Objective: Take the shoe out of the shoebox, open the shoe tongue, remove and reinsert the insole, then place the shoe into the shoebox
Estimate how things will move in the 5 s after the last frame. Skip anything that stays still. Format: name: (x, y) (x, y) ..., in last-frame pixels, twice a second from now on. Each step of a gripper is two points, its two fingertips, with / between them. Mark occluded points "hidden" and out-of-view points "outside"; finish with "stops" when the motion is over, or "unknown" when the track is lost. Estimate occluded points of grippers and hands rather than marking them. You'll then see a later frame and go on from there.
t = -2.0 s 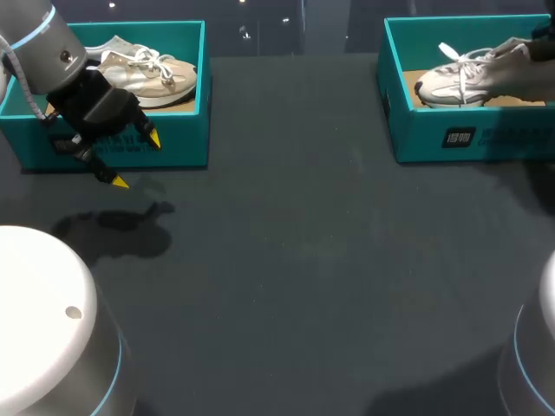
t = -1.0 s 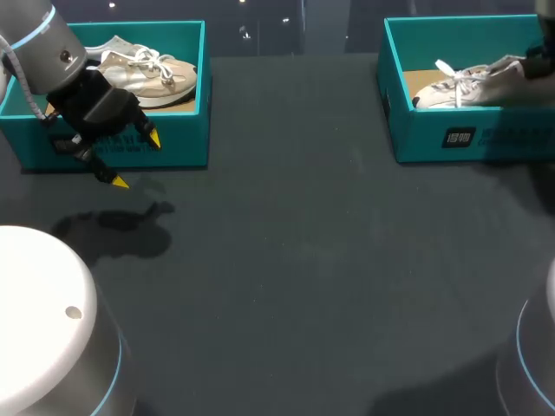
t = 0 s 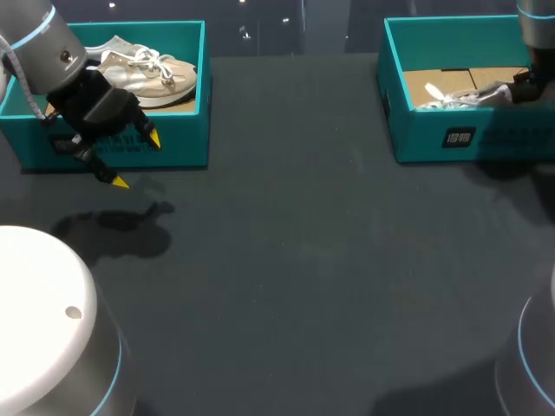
robot's left gripper: (154, 150)/(127, 186) (154, 150)/(127, 186) (154, 150)/(127, 186) (154, 150)/(127, 186) (154, 150)/(127, 186) (154, 150)/(127, 186) (154, 149)/(126, 185) (104, 93)/(67, 121) (100, 89)/(59, 113) (74, 66)/(31, 82) (62, 36)/(19, 43)
robot's right gripper: (551, 101)/outside (549, 109)/outside (541, 111)/outside (530, 102)/outside (526, 78)/outside (526, 67)/outside stops

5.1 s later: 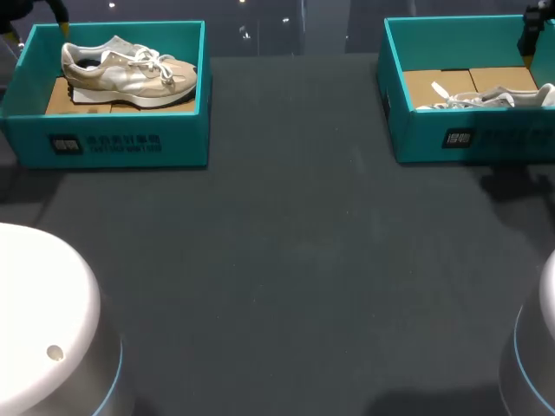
beige sneaker with white laces: (127, 75) (127, 75) (127, 75) (127, 75) (127, 75) (127, 75) (127, 75) (127, 70) (118, 41) (111, 15) (112, 1)
robot's left gripper: (62, 33)/(20, 41) (72, 36)/(31, 39) (83, 48)/(43, 46) (81, 58)/(50, 55) (80, 67)/(52, 64) (83, 72)/(57, 70) (84, 75)/(59, 73) (73, 75)/(66, 75) (62, 51)/(55, 51) (51, 19)/(43, 20) (48, 11)/(40, 11)

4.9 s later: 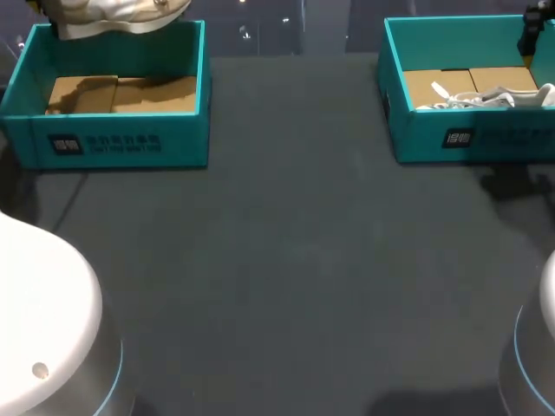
beige sneaker with white laces: (113, 2) (108, 0) (138, 8) (182, 58) (211, 105) (247, 151) (295, 199) (313, 222) (322, 237) (332, 253) (334, 256)
robot's left gripper: (48, 10)/(40, 10) outside (58, 2)/(48, 2) (96, 55)/(86, 54) (126, 106)/(115, 104) (144, 128)/(134, 126) (204, 185)/(195, 183) (227, 199)/(218, 197) (237, 235)/(228, 234) (254, 246)/(246, 245) (261, 250)/(244, 248)

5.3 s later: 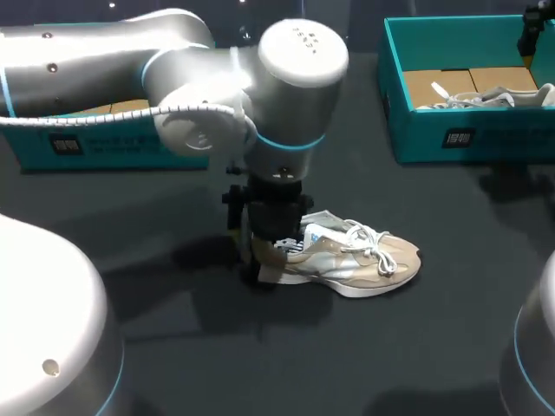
robot's left gripper: (280, 235)/(240, 235) (251, 203)/(201, 215) (227, 189)/(181, 213) (212, 180)/(182, 217) (191, 196)/(178, 233) (179, 202)/(169, 233) (178, 212)/(168, 247) (178, 218)/(168, 253) (199, 225)/(191, 262) (207, 224)/(200, 260) (222, 231)/(217, 266)

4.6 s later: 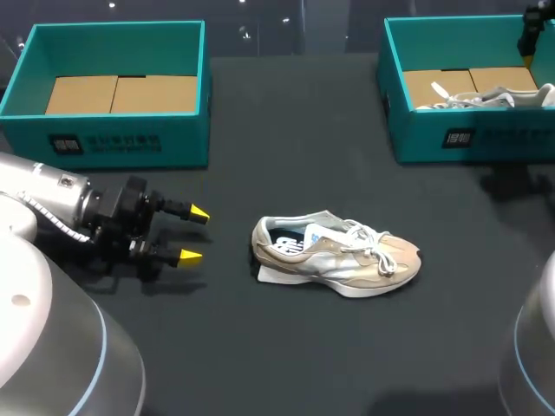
robot's left gripper: (207, 224)/(200, 258) (226, 232)/(222, 267) (243, 233)/(241, 271) (254, 232)/(252, 271) (264, 232)/(263, 270) (273, 234)/(272, 272) (282, 235)/(280, 273) (289, 237)/(286, 274) (287, 238)/(285, 275) stops

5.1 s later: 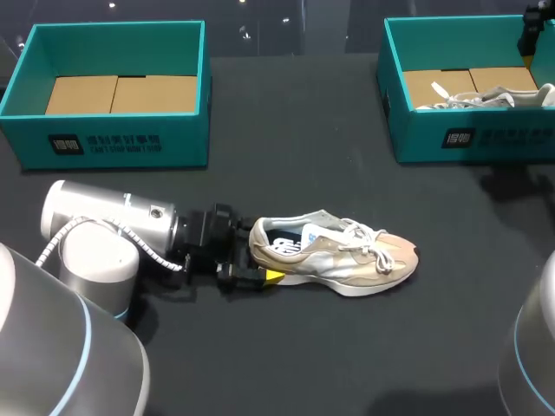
robot's right gripper: (526, 65)/outside (477, 90)/(528, 87) (403, 133)/(458, 133) (393, 140)/(448, 140) (351, 182)/(405, 181) (326, 192)/(379, 189) (308, 210)/(358, 210) (297, 226)/(346, 223) (288, 240)/(335, 234) (296, 243)/(341, 232) (307, 244)/(350, 231)

